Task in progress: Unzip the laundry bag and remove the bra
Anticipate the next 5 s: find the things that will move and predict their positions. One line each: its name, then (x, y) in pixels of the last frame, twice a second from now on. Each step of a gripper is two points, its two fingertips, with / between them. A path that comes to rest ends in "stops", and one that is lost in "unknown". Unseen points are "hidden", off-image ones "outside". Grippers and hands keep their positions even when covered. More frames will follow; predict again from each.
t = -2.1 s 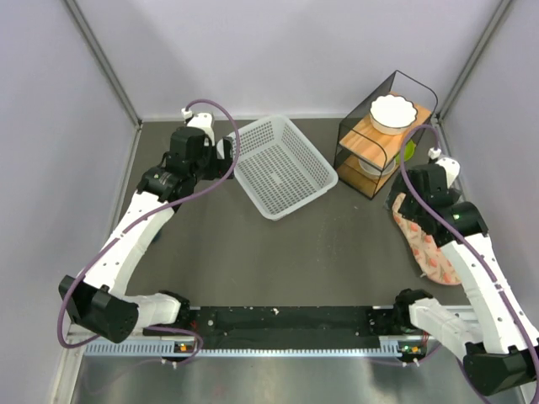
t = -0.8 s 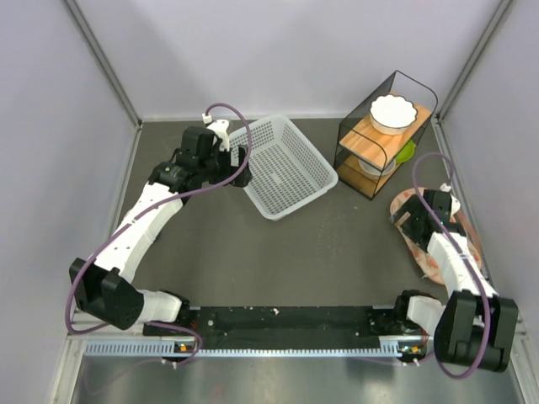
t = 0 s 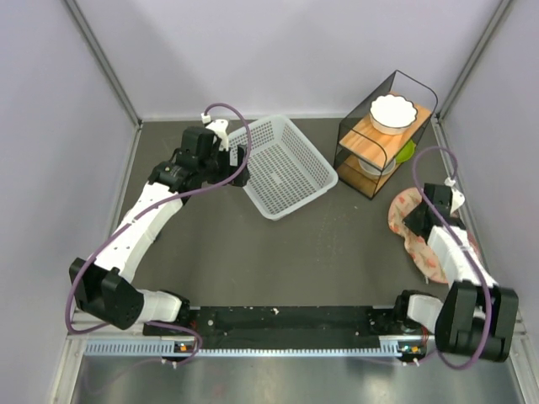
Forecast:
pink floral mesh laundry bag: (430, 235) (392, 238) (358, 250) (357, 250) (357, 250) (357, 250) (357, 250) (357, 249) (350, 244) (330, 231) (318, 241)
white perforated plastic basket: (277, 167) (277, 167) (277, 167) (275, 164) (272, 159) (269, 156) stops
robot's left gripper: (220, 173)/(248, 176) (229, 171)/(256, 173) (254, 193)/(277, 195) (297, 219)/(318, 228) (291, 212)/(314, 219) (298, 237)/(320, 242) (303, 237)/(324, 240) (302, 237)/(320, 240) (307, 222)/(307, 222) (294, 209)/(294, 209) (278, 232)/(278, 232)
robot's right gripper: (410, 224)/(410, 224) (362, 232)/(363, 232) (342, 230)/(368, 231) (359, 218)/(384, 227) (363, 221)/(388, 232) (363, 221)/(388, 232) (363, 221)/(388, 231) (363, 221)/(388, 232) (357, 224)/(382, 232) (342, 219)/(365, 216) (338, 228)/(361, 223)

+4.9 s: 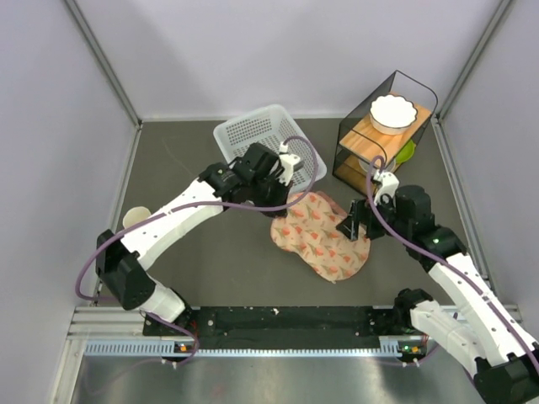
pink floral mesh laundry bag: (321, 236) (310, 257) (310, 257) (308, 251) (300, 244) (298, 240) (295, 243) (288, 248) (288, 252) stops
robot's left gripper: (285, 215)/(285, 215) (252, 225)/(279, 231) (271, 236)/(295, 246) (296, 236)/(315, 256) (311, 243)/(322, 273) (311, 243)/(318, 261) (311, 250)/(311, 250) (311, 244)/(311, 244) (315, 245)/(315, 245) stops
robot's right gripper: (337, 226)/(360, 220) (344, 238)/(368, 241) (344, 253)/(364, 266) (349, 252)/(350, 252) (341, 241)/(341, 242) (340, 241)/(340, 241) (342, 223)/(353, 231) (341, 224)/(353, 222) (322, 235)/(333, 232) (317, 236)/(324, 234) (328, 231)/(330, 231)

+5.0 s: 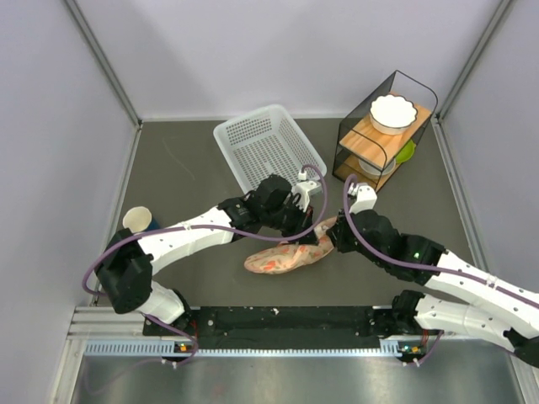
pink floral mesh laundry bag: (291, 251) (295, 250) (300, 248) (298, 244) (285, 235) (280, 230) (284, 218) (286, 231) (285, 240) (298, 231) (318, 221)
robot's left gripper: (318, 243)/(318, 243) (319, 243)/(319, 243) (318, 241)/(318, 241) (306, 234)/(306, 234) (295, 215)/(295, 215) (282, 208)/(282, 208) (284, 204)/(284, 204) (288, 221)/(288, 221) (286, 235)/(286, 235) (293, 204)/(296, 215) (279, 208)/(290, 226)
robot's right gripper: (328, 231)/(330, 230) (331, 230)/(331, 230) (353, 222)/(353, 222) (351, 230)/(351, 230) (338, 228)/(338, 228) (334, 232)/(334, 231) (324, 247)/(343, 238) (328, 223)/(349, 205) (317, 242)/(326, 218) (317, 233)/(317, 233) (333, 210)/(334, 210)

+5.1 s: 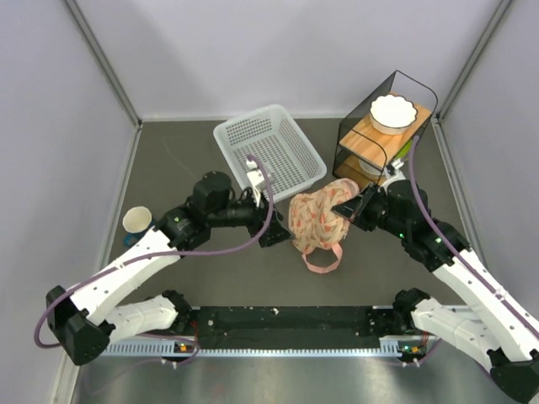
pink floral mesh laundry bag: (322, 219) (323, 227) (323, 227) (320, 228) (319, 231) (318, 241) (322, 251) (319, 253) (320, 253) (323, 249) (321, 243)
robot's left gripper: (283, 218)/(294, 235) (303, 234)/(317, 255) (311, 235)/(329, 258) (315, 240)/(335, 261) (322, 244)/(322, 244) (307, 239)/(307, 239) (300, 249)/(300, 249) (298, 250)/(298, 250) (300, 249)/(300, 249) (297, 216)/(304, 226) (304, 256)/(307, 269)
robot's right gripper: (334, 209)/(335, 209) (338, 214)/(338, 215) (341, 215)/(341, 215) (342, 216)/(342, 217) (342, 216)/(342, 216) (334, 215)/(350, 227) (351, 224)/(371, 213) (340, 249)/(354, 217) (325, 255)/(330, 224) (335, 226)/(335, 225) (336, 220)/(336, 220)

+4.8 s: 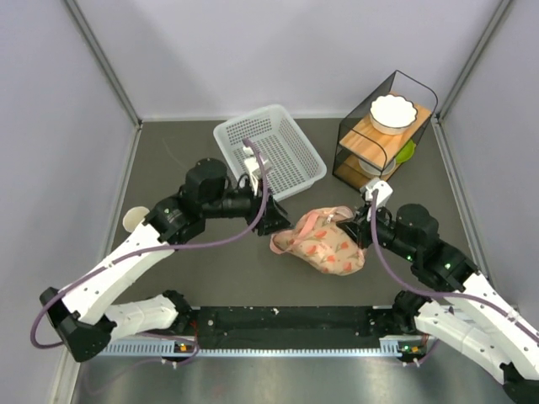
pink floral mesh laundry bag: (323, 242) (319, 245) (318, 251) (318, 255) (317, 259) stops
robot's left gripper: (288, 215)/(295, 225) (303, 242)/(313, 252) (283, 201)/(299, 210) (283, 227)/(301, 242) (289, 231)/(289, 231) (287, 209)/(288, 209) (278, 189)/(292, 198) (305, 214)/(316, 221) (320, 229)/(330, 232) (329, 229)/(337, 231) (329, 228)/(339, 232)
robot's right gripper: (338, 222)/(338, 222) (337, 221)/(338, 221) (340, 229)/(341, 229) (339, 231)/(339, 230) (339, 231)/(340, 231) (332, 242)/(332, 242) (336, 235)/(337, 235) stops

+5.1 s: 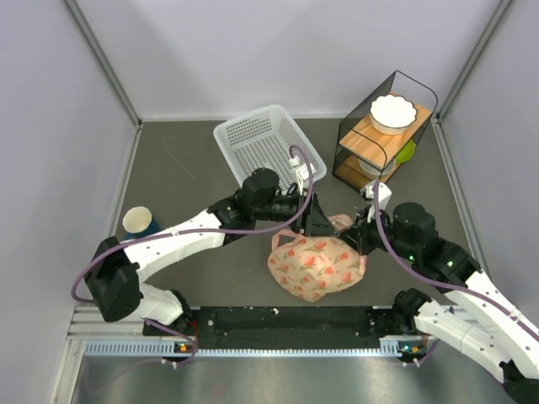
pink floral mesh laundry bag: (317, 260) (317, 260) (318, 259) (325, 246) (328, 238) (291, 238) (291, 240) (289, 240) (298, 238) (319, 240) (339, 242)
robot's left gripper: (330, 228)/(339, 232) (332, 230)/(334, 230) (330, 229)/(330, 229) (298, 230)/(298, 230) (274, 225)/(274, 225) (272, 221)/(272, 221) (273, 217)/(273, 217) (272, 220)/(272, 220) (272, 219)/(272, 219) (269, 214)/(269, 214) (276, 212)/(276, 212)
robot's right gripper: (338, 234)/(338, 233) (337, 233)/(338, 233) (338, 233)/(339, 233) (353, 225)/(354, 224) (364, 220)/(365, 219) (337, 230)/(363, 217) (300, 236)/(320, 211) (276, 233)/(290, 204) (287, 212)/(287, 212) (331, 213)/(331, 213) (358, 216)/(358, 216)

